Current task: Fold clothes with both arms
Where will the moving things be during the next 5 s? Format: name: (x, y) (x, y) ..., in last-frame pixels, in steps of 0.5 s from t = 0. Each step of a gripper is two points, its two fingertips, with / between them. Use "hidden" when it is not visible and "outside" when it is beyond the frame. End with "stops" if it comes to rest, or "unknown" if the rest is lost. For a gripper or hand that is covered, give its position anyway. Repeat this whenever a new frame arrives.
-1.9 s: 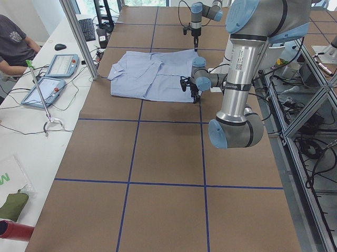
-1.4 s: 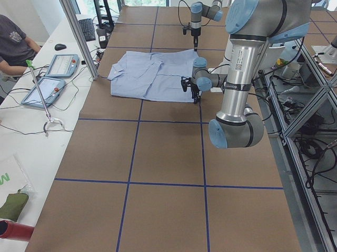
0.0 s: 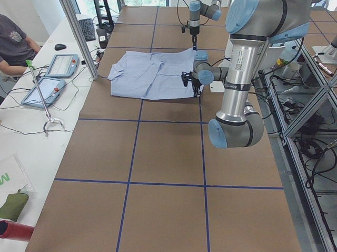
light blue shirt: (153, 75) (156, 74) (157, 73) (157, 73) (157, 73) (157, 74) (157, 74) (157, 74) (157, 73) (158, 72) (162, 71)
robot's left gripper: (195, 97)/(195, 97) (198, 89)/(198, 89) (199, 85)/(199, 85) (199, 86)/(199, 86) (199, 87)/(199, 87) (198, 89)/(197, 88) (197, 90)/(197, 90) (197, 90)/(197, 90) (196, 89)/(196, 89) (200, 85)/(200, 85) (203, 82)/(203, 82)
robot's right gripper: (195, 50)/(195, 50) (197, 46)/(197, 45) (198, 39)/(198, 39) (197, 39)/(197, 39) (196, 38)/(196, 38) (195, 38)/(195, 38) (194, 39)/(194, 39) (194, 39)/(194, 39) (193, 39)/(193, 39) (195, 36)/(195, 36) (199, 31)/(199, 31)

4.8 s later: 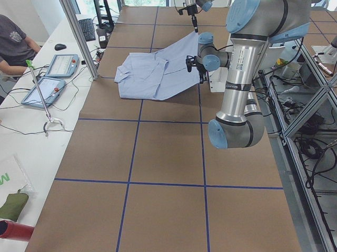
light blue shirt: (160, 71) (164, 71) (168, 71) (167, 71) (165, 72) (163, 73) (161, 73) (159, 74) (157, 74) (155, 74) (154, 74)
robot's left gripper: (201, 84)/(201, 83) (205, 81)/(205, 81) (210, 77)/(210, 77) (212, 77)/(212, 77) (208, 78)/(208, 78) (200, 77)/(200, 77) (189, 76)/(189, 76) (177, 77)/(177, 77) (162, 77)/(162, 77) (151, 80)/(150, 79) (142, 85)/(142, 85)
robot's right gripper: (197, 33)/(197, 33) (200, 29)/(200, 29) (202, 27)/(202, 27) (201, 27)/(201, 27) (193, 29)/(193, 29) (185, 30)/(185, 30) (178, 31)/(178, 31) (169, 32)/(169, 32) (159, 34)/(159, 34) (153, 37)/(153, 37) (148, 38)/(148, 38)

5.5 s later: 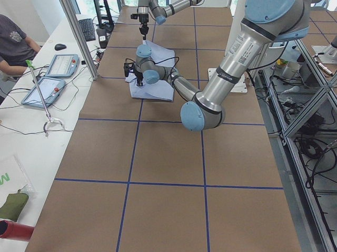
robot's left gripper: (139, 85)/(139, 85) (138, 88)/(138, 88) (138, 90)/(138, 90) (139, 90)/(138, 87) (138, 92)/(137, 81) (139, 89)/(138, 77) stops
robot's right gripper: (145, 40)/(145, 40) (144, 41)/(145, 41) (145, 43)/(145, 43) (144, 43)/(145, 43) (145, 41)/(149, 40) (157, 45)/(161, 44) (166, 53)/(168, 51) (167, 53)/(169, 51) (167, 54)/(170, 52) (168, 53)/(169, 53) (171, 51)/(171, 51)

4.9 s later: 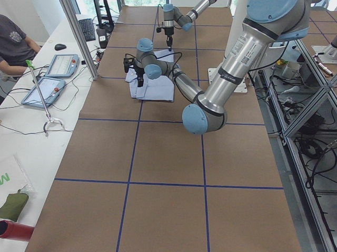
light blue shirt: (152, 75) (162, 72) (170, 68) (174, 67) (178, 65) (181, 65) stops
robot's left gripper: (139, 87)/(138, 75) (139, 87)/(138, 76) (139, 87)/(138, 76) (139, 87)/(138, 75) (145, 83)/(144, 72) (170, 81)/(167, 71) (185, 84)/(180, 75) (186, 88)/(181, 79) (186, 90)/(181, 81) (185, 91)/(181, 84) (185, 91)/(181, 85)
robot's right gripper: (170, 51)/(170, 51) (181, 48)/(181, 48) (198, 42)/(198, 42) (211, 40)/(211, 40) (205, 39)/(205, 38) (184, 31)/(186, 32) (179, 29)/(180, 30) stops

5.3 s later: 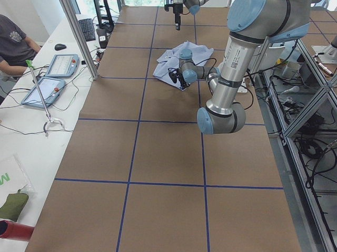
light blue shirt: (181, 65) (181, 64) (176, 65) (171, 67) (160, 70) (155, 72) stops
robot's left gripper: (184, 90)/(182, 86) (183, 85)/(183, 85) (171, 82)/(171, 82) (146, 78)/(146, 78) (128, 77)/(128, 77) (121, 75)/(121, 74) (121, 74)/(120, 71) (123, 81)/(121, 71) (130, 86)/(128, 75) (139, 86)/(138, 74) (143, 88)/(142, 76)
robot's right gripper: (178, 30)/(179, 31) (178, 30)/(179, 31) (177, 30)/(178, 31) (176, 30)/(178, 31) (176, 29)/(177, 30) (175, 29)/(177, 30) (174, 29)/(176, 30) (173, 31)/(174, 31) (170, 39)/(171, 38) (166, 52)/(166, 47) (159, 64)/(159, 56)

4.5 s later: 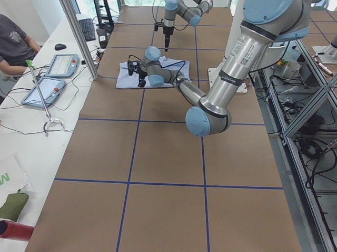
robot's left gripper: (140, 86)/(138, 74) (143, 88)/(142, 76) (144, 89)/(142, 77) (144, 89)/(143, 77) (144, 89)/(143, 77) (144, 88)/(143, 76) (145, 88)/(143, 76) (145, 86)/(143, 74) (146, 84)/(144, 72) (147, 81)/(145, 69) (147, 81)/(145, 69)
robot's right gripper: (166, 53)/(166, 47) (159, 65)/(158, 57) (157, 69)/(156, 60) (158, 70)/(156, 60) (158, 70)/(156, 61) (158, 70)/(156, 60) (157, 67)/(154, 57) (154, 60)/(152, 51) (155, 51)/(152, 42) (154, 49)/(150, 40) (146, 57)/(143, 49)

